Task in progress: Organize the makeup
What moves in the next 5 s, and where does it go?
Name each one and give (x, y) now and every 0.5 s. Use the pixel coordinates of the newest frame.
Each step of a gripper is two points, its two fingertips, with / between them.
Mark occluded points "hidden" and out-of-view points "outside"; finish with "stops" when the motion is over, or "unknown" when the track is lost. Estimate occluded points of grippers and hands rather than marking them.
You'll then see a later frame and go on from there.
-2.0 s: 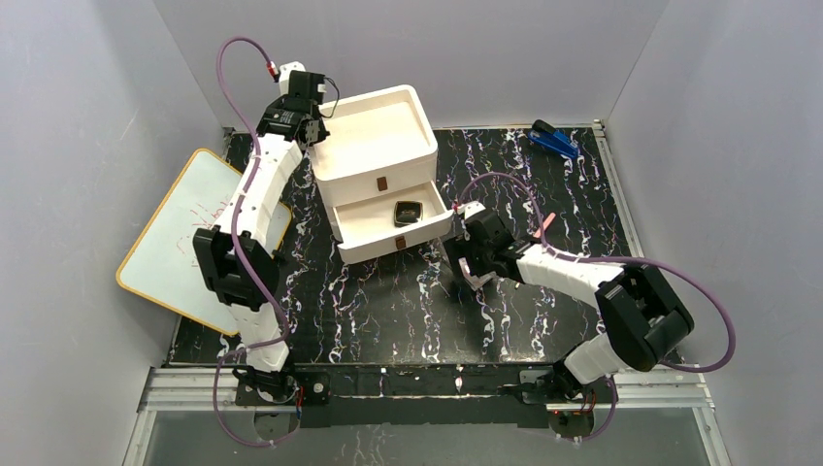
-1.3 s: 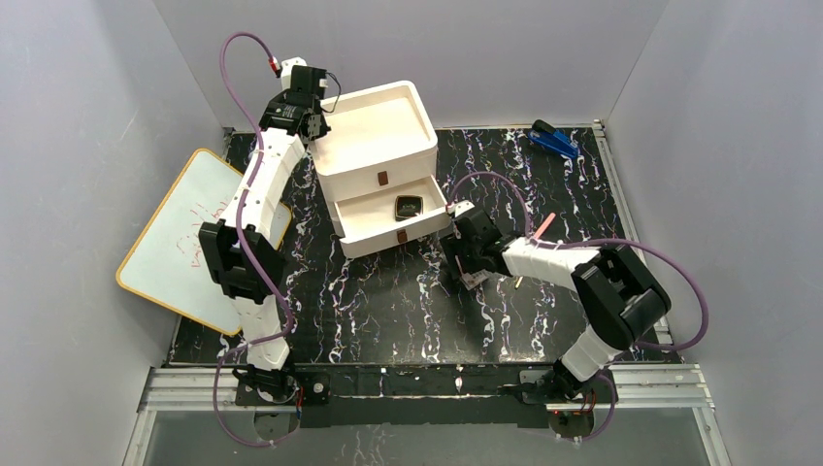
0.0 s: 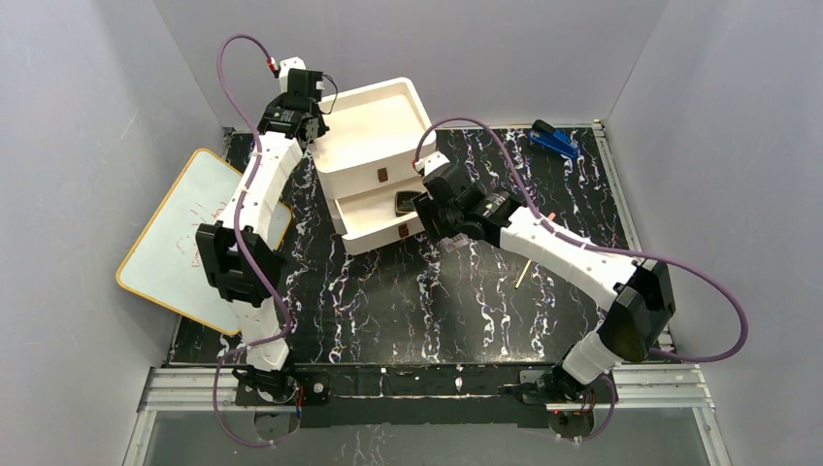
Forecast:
clear pinkish makeup case: (446, 232) (426, 218) (415, 214) (406, 214) (397, 218) (386, 216) (387, 214) (385, 226) (383, 235) stops
right gripper: (435, 241)/(455, 228) (417, 223)/(436, 210) (406, 220)/(425, 208) (395, 222)/(415, 209) (385, 227)/(405, 212) (373, 221)/(394, 207) (374, 221)/(395, 207) (371, 242)/(392, 223) (370, 253)/(391, 234) stops

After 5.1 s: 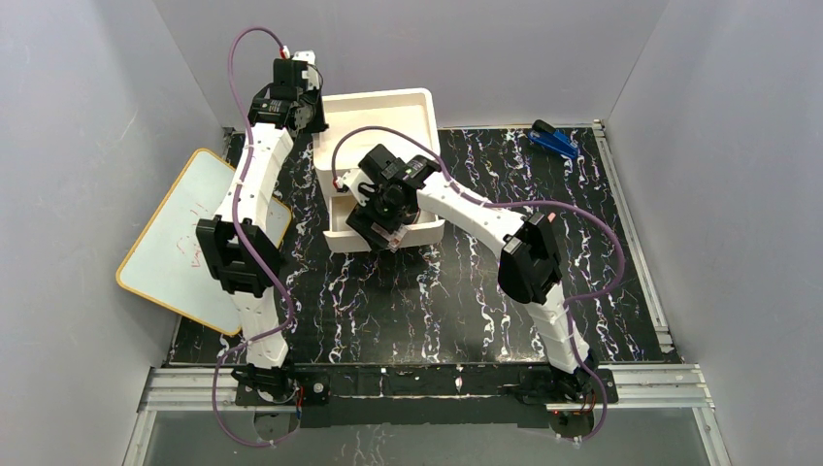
clear pinkish makeup case: (387, 233) (399, 210) (398, 211) (394, 220) (385, 229) (382, 228) (378, 226) (375, 227) (375, 227) hidden hidden
right gripper: (375, 248)/(395, 232) (387, 217)/(405, 204) (387, 218)/(405, 206) (382, 230)/(400, 217) (371, 242)/(389, 224) (375, 235)/(393, 218) (385, 217)/(403, 203) (384, 219)/(404, 211) (359, 257)/(383, 255) (359, 253)/(385, 250) (363, 242)/(412, 212)

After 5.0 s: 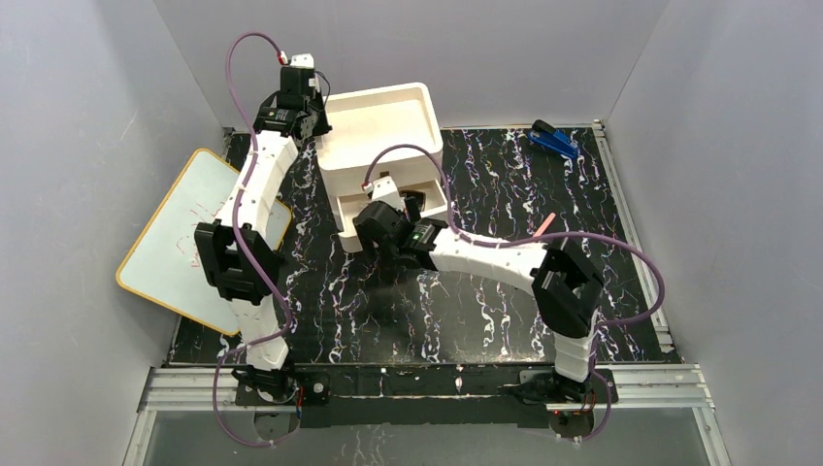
white drawer with brown tab: (392, 214) (384, 190) stops
white drawer with brown tab: hidden (385, 205) (385, 205) (385, 205) (385, 205) (385, 207) (389, 215) (396, 232) (397, 239) stops
right gripper: (364, 245)/(413, 214) (356, 203)/(406, 184) (367, 202)/(413, 188) (380, 206)/(412, 198) (386, 215)/(399, 212) (388, 219)/(398, 218) (393, 230)/(402, 228) (398, 252)/(408, 251) (404, 251)/(427, 251) (463, 217)/(505, 221) (527, 217)/(549, 224)

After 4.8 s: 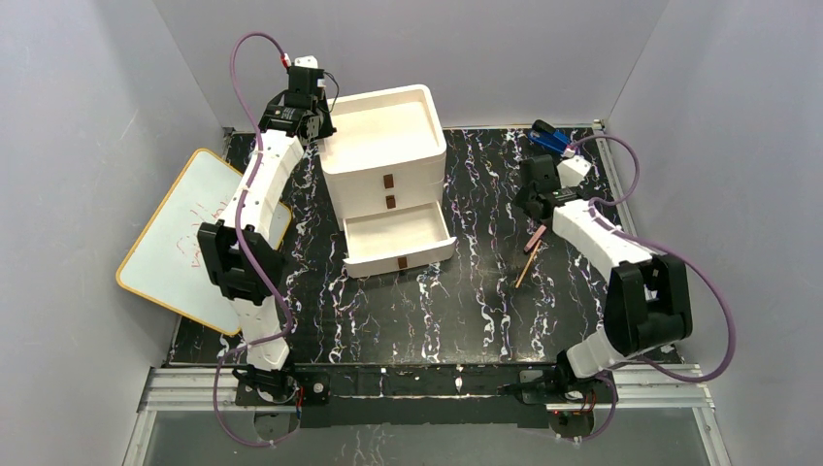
pink makeup tube: (539, 233) (539, 233) (538, 234) (515, 217) (487, 195) (434, 211) (399, 220) (395, 233) (398, 240) stops
right gripper: (525, 214)/(548, 221) (531, 223)/(550, 229) (535, 227)/(547, 232) (513, 211)/(523, 216) (483, 190)/(493, 195) (432, 204)/(442, 210) (397, 214)/(406, 222) (394, 229)/(402, 239) (397, 221)/(410, 232) (487, 244)/(504, 249) (525, 258)/(542, 270)

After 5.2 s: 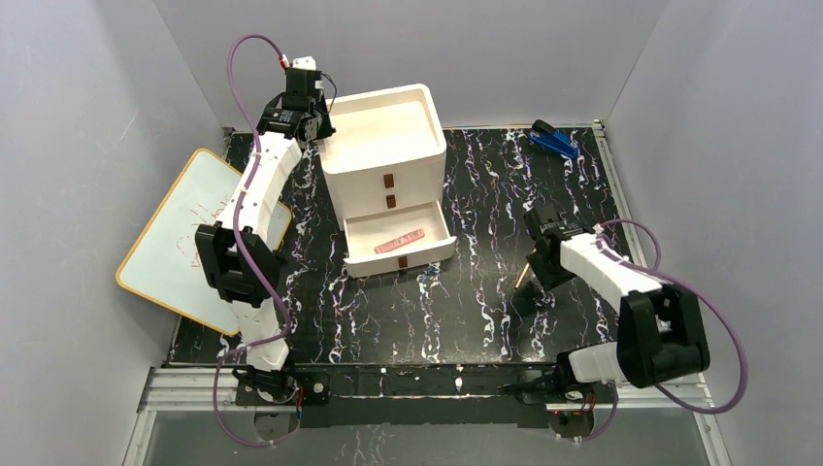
thin tan makeup pencil: (527, 264) (527, 264) (527, 264) (520, 263) (491, 252) (417, 210) (388, 239) (379, 234) stops
right gripper: (529, 261)/(545, 279) (522, 260)/(536, 273) (522, 260)/(533, 269) (517, 260)/(526, 267) (490, 246)/(498, 254) (419, 204)/(427, 214) (391, 233)/(400, 245) (385, 226)/(399, 245) (381, 247)/(411, 255) (380, 274)/(425, 266) (382, 273)/(424, 262)

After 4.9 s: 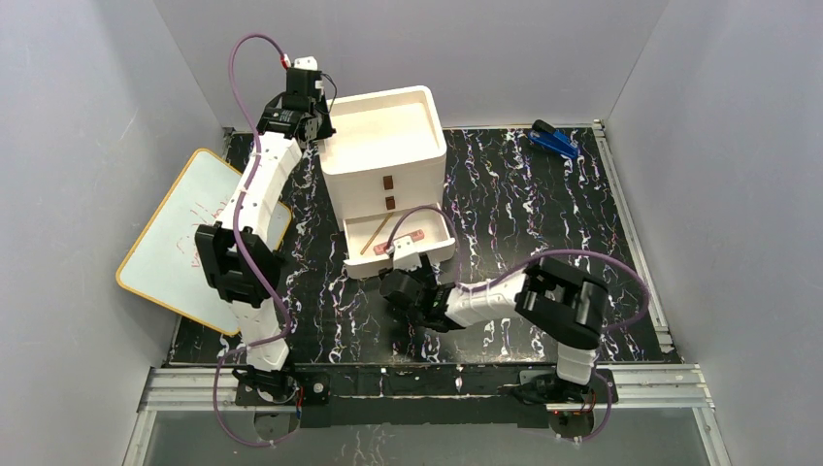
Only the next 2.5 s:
white drawer with brown tab: (397, 239) (391, 225) (387, 210) stops
left gripper: (316, 139)/(329, 136) (316, 140)/(329, 138) (316, 140)/(329, 138) (314, 134)/(334, 131) (298, 132)/(343, 129) (244, 142)/(318, 140)
right gripper: (385, 275)/(427, 265) (364, 259)/(403, 241) (356, 244)/(399, 217) (378, 246)/(414, 215) (413, 214)/(459, 190) (447, 140)/(471, 142)

